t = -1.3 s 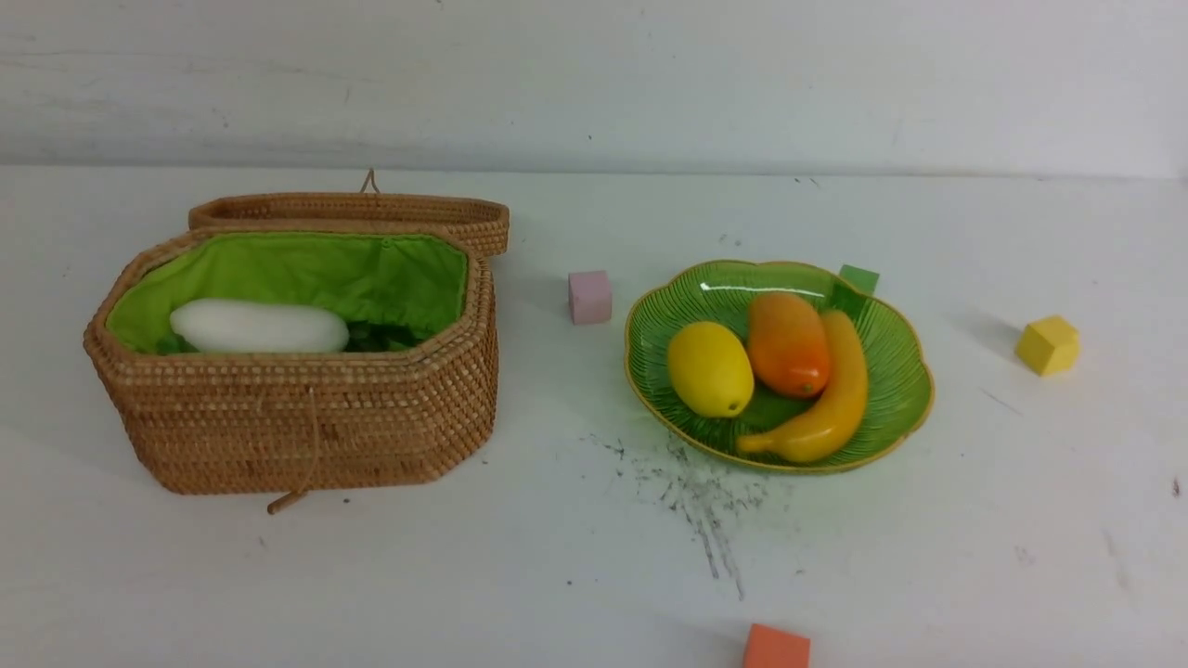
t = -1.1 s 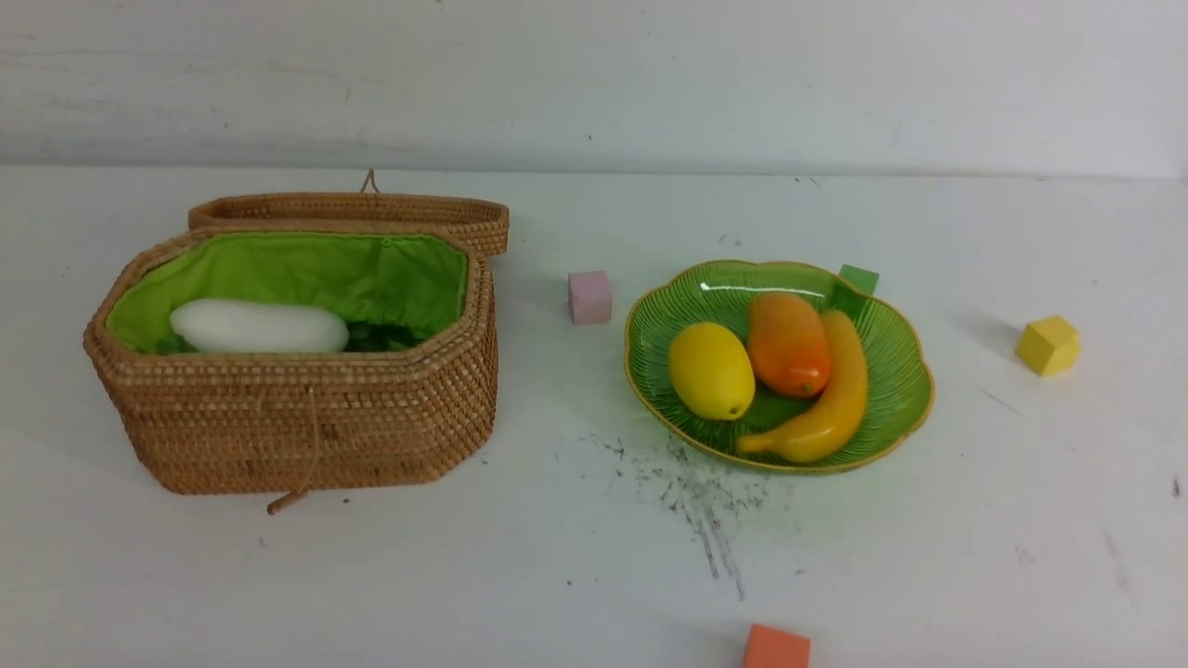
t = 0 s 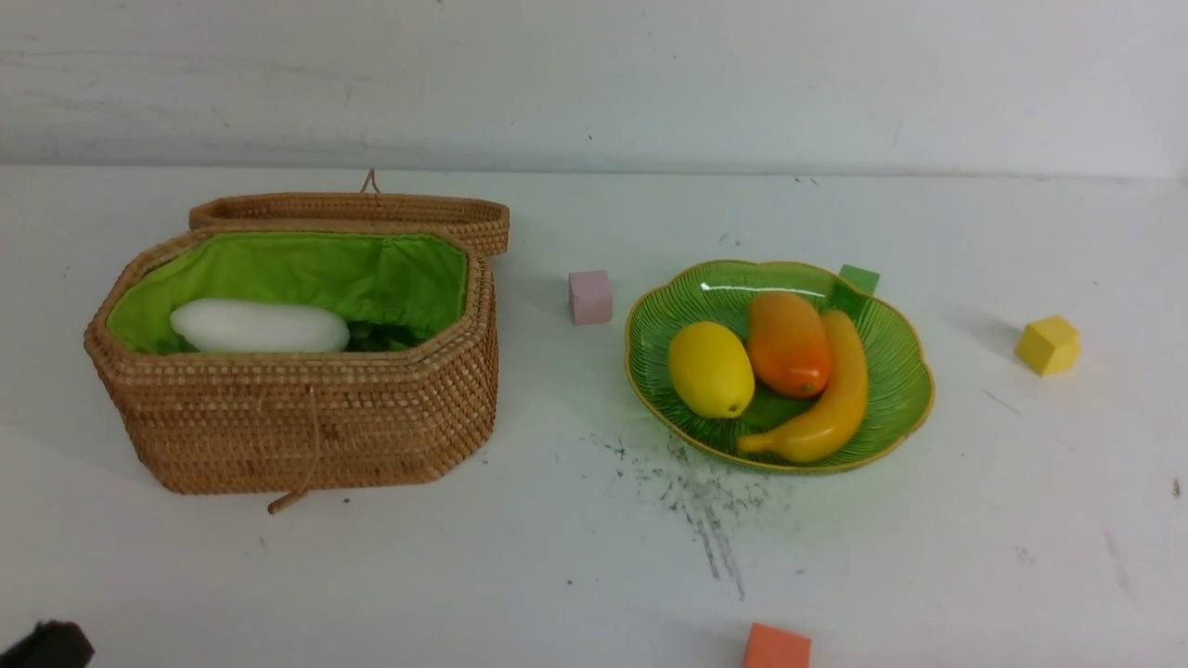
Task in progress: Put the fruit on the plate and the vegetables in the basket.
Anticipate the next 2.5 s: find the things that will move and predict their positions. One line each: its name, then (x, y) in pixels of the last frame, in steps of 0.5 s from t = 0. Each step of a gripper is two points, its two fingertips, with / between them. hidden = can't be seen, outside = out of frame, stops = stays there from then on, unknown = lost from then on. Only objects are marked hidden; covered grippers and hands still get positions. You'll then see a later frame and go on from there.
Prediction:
robot's left gripper: (87, 654)/(87, 654) outside stops

